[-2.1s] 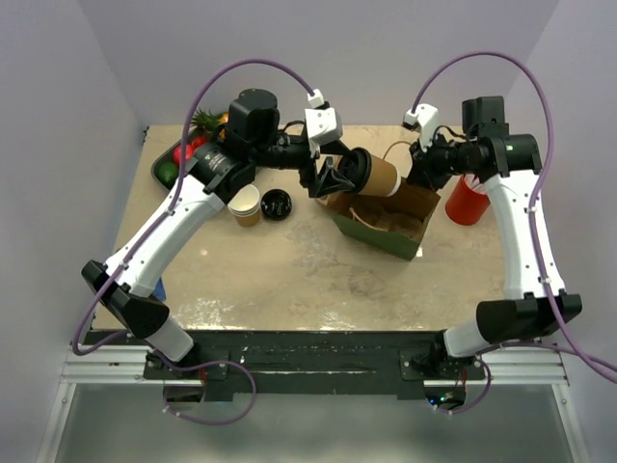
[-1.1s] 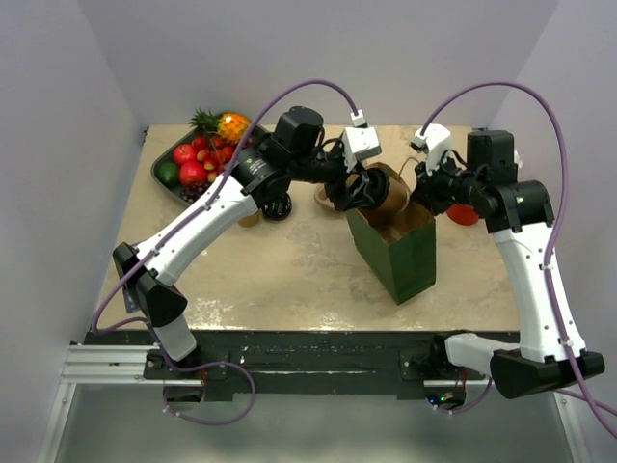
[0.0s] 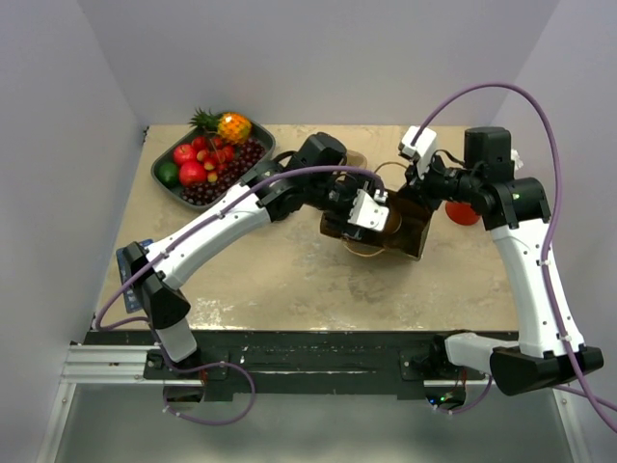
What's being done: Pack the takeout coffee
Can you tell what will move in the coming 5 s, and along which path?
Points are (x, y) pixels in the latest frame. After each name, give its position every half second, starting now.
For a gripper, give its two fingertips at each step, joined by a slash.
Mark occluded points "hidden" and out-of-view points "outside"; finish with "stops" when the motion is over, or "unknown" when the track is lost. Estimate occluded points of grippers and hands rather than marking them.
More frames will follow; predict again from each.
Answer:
green paper bag: (378, 222) (376, 234) (374, 238) (372, 241) (369, 243) (366, 245) (364, 246) (363, 247) (364, 245) (364, 242) (371, 235)
robot's left gripper: (375, 197)/(365, 228) (374, 205)/(366, 234) (363, 216)/(353, 242) (363, 213)/(353, 239) (360, 217)/(347, 241) (360, 219)/(346, 243) (357, 218)/(343, 241) (355, 218)/(340, 241) (354, 215)/(339, 238) (356, 216)/(342, 238) (362, 211)/(347, 232)
robot's right gripper: (399, 192)/(399, 191) (397, 201)/(397, 200) (395, 212)/(395, 211) (384, 224)/(385, 223) (381, 224)/(381, 223) (381, 219)/(381, 219) (381, 216)/(381, 215) (379, 219)/(379, 218) (378, 219)/(379, 218) (378, 218)/(378, 217) (378, 217)/(383, 210)

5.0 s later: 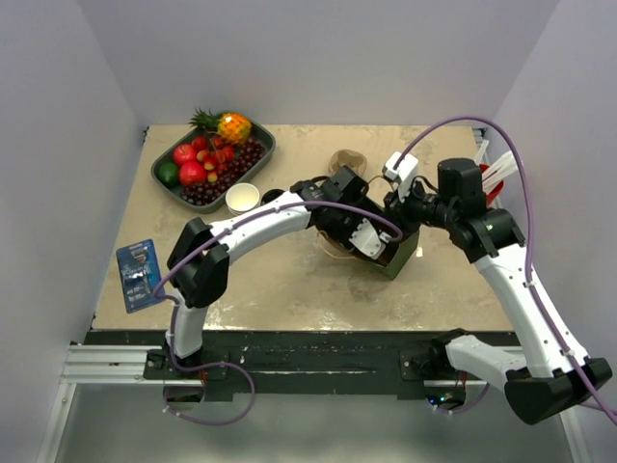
green paper bag: (371, 234) (379, 225) (379, 217) stops
robot's left gripper: (363, 210)/(348, 231) (373, 204)/(357, 225) (380, 196)/(362, 225) (381, 188)/(367, 221) (381, 186)/(369, 220) (383, 151)/(382, 191) (377, 124)/(390, 165) (352, 106)/(373, 146) (328, 145)/(336, 190) (328, 164)/(329, 208) (313, 135)/(326, 176)
robot's right gripper: (379, 216)/(384, 209) (395, 199)/(402, 192) (395, 199)/(402, 193) (394, 199)/(402, 193) (394, 199)/(402, 193) (394, 197)/(402, 191) (394, 192)/(401, 186) (394, 192)/(402, 186) (395, 188)/(403, 183) (395, 188)/(403, 181) (388, 183)/(413, 164)

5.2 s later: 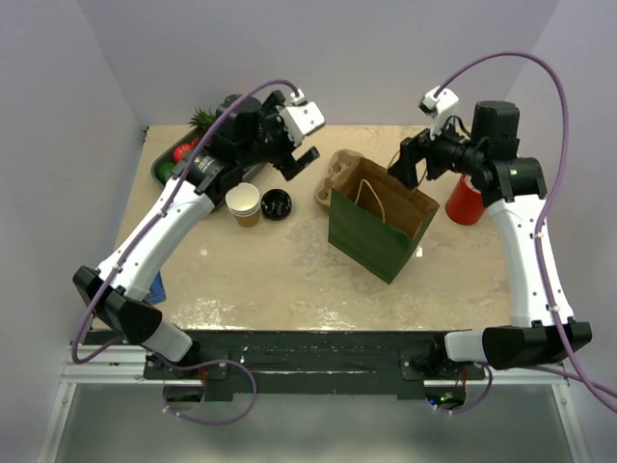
robot's left gripper: (288, 121)/(310, 156) (263, 133)/(289, 157) (268, 131)/(293, 155) (268, 131)/(293, 156) (269, 133)/(293, 157) (269, 134)/(293, 158) (271, 134)/(295, 158) (274, 132)/(298, 156) (275, 134)/(298, 158) stops
robot's right gripper: (390, 169)/(418, 148) (469, 126)/(495, 122) (474, 144)/(495, 144) (480, 142)/(491, 142) (479, 145)/(488, 145) (481, 146)/(482, 146) (493, 138)/(494, 138) (502, 126)/(502, 126) (480, 145)/(492, 145) stops

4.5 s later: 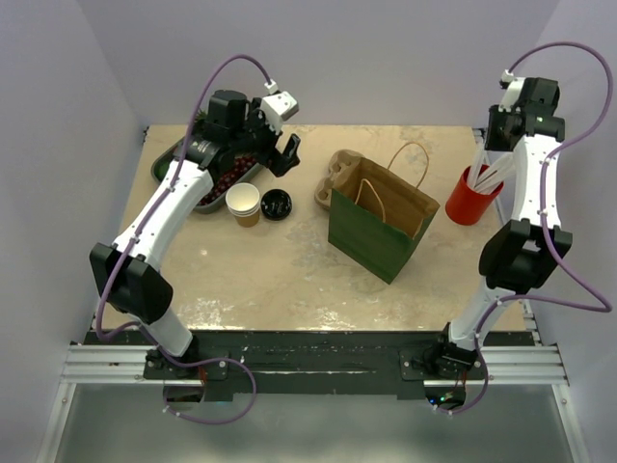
white wrapped straw: (476, 172) (476, 172) (476, 172) (476, 172) (476, 172) (476, 172) (476, 172) (476, 172) (476, 172) (486, 162) (503, 145)
robot's right gripper: (486, 145)/(494, 145) (484, 142)/(490, 143) (485, 139)/(492, 139) (492, 139)/(492, 139) (546, 79)/(546, 79) (476, 148)/(490, 148) (479, 144)/(493, 144) (493, 135)/(503, 135) (486, 145)/(495, 145) (486, 144)/(488, 144) (510, 128)/(510, 128)

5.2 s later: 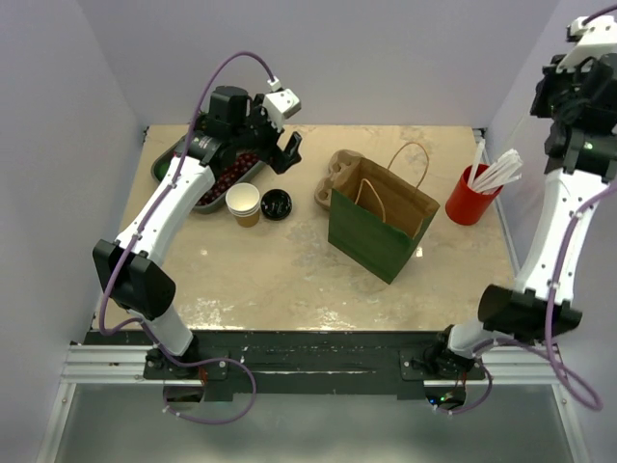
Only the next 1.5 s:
white wrapped straw: (510, 138) (439, 108) (421, 162) hidden
robot's left gripper: (278, 132)/(300, 158) (279, 120)/(302, 147) (278, 120)/(301, 147) (266, 114)/(292, 140)
robot's right gripper: (540, 85)/(541, 85) (479, 64)/(479, 64) (442, 109)/(449, 105) (445, 93)/(480, 85)

